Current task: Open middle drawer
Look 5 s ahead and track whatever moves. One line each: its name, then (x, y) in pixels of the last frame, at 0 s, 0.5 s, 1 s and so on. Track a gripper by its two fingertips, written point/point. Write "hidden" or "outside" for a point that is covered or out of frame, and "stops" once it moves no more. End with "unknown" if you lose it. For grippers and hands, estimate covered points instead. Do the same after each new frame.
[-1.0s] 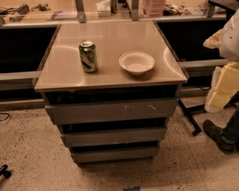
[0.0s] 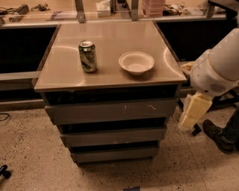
robot gripper: (181, 68)/(183, 128) (161, 88)/(165, 141) (153, 98)/(156, 148) (151, 110)/(156, 158) (146, 123)/(151, 167) (144, 129)/(149, 170) (143, 130)/(148, 171) (144, 131)/(148, 170) (142, 129)/(147, 166) (139, 125)/(144, 160) (134, 122)/(139, 155)

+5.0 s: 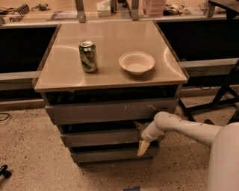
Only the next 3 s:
gray drawer: (114, 135) (114, 135) (114, 135) (114, 136) (114, 138) (114, 142) (115, 145)
robot gripper: (134, 122)/(139, 155) (133, 123)/(139, 156) (132, 124)/(139, 158) (131, 127)/(139, 160) (131, 131)/(140, 165) (132, 137)/(143, 172) (133, 143)/(146, 178)

